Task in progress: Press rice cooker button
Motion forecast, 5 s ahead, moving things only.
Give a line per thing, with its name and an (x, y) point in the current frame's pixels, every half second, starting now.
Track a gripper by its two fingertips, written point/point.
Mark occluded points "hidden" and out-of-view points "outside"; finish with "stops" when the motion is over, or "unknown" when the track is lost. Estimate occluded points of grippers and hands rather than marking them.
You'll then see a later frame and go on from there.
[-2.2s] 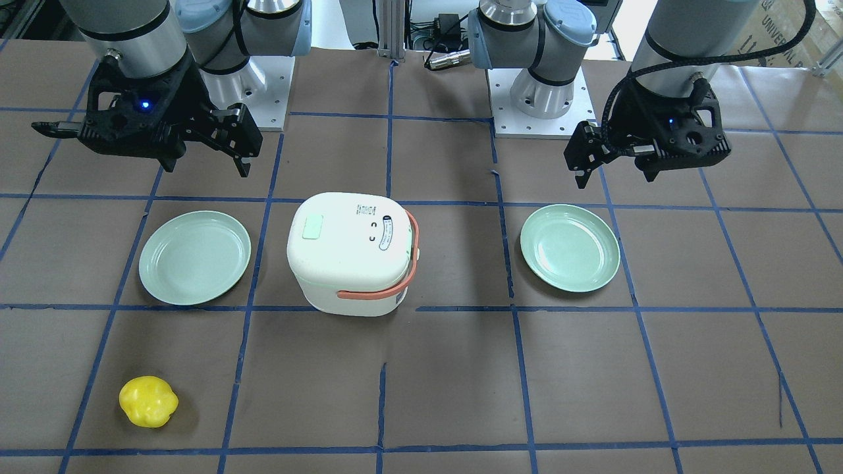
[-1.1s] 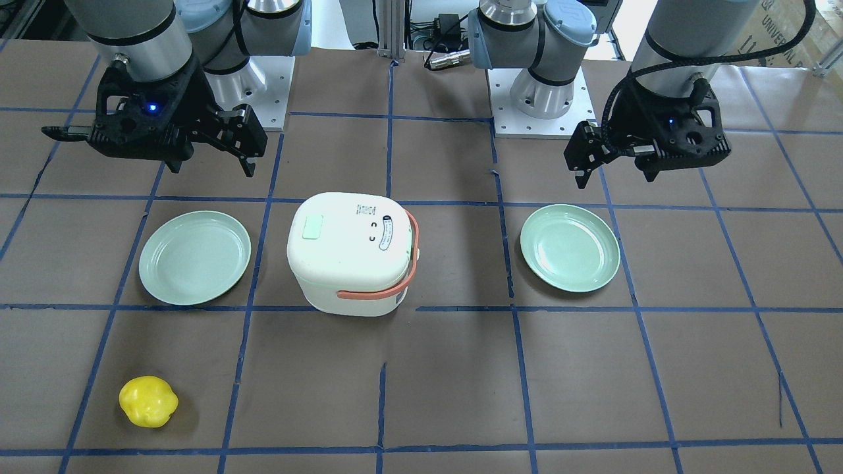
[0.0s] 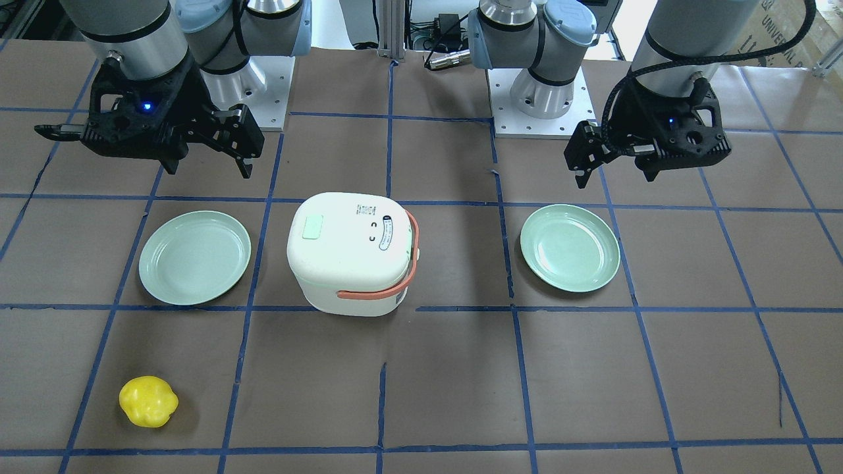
robot's right gripper: (248, 173)/(181, 169) (251, 174)/(192, 172) (232, 170)/(213, 170) (240, 172)/(240, 172) (281, 194)/(281, 194) (296, 216)/(296, 215) (308, 221)/(307, 221) (308, 223)/(308, 223) (314, 226)/(314, 226) stops

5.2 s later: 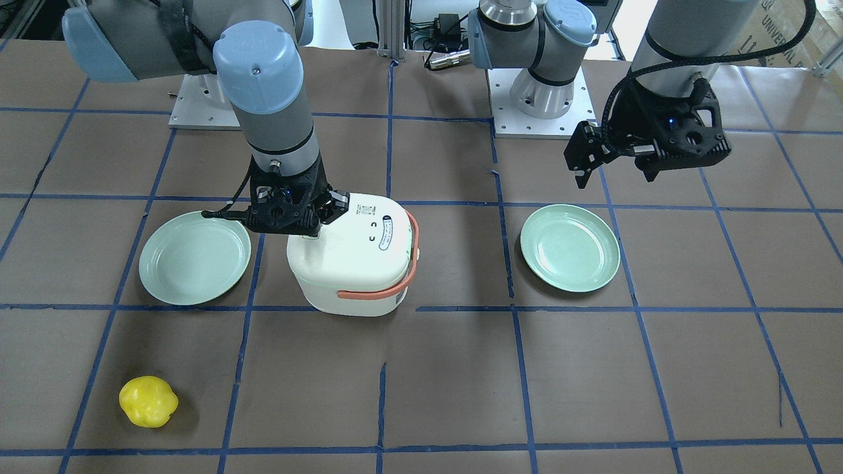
white rice cooker lid: (350, 241) (350, 241) (350, 241) (350, 239) (349, 236) (350, 232) (396, 211) stops
robot's right gripper: (314, 232)/(313, 232) (314, 231)/(314, 231) (314, 231)/(314, 231) (314, 231)/(314, 231) (314, 230)/(314, 230) (306, 222)/(300, 222) (252, 202)/(235, 201) (225, 169)/(157, 171) (221, 174)/(152, 176) (215, 179)/(142, 182) (215, 174)/(141, 177)

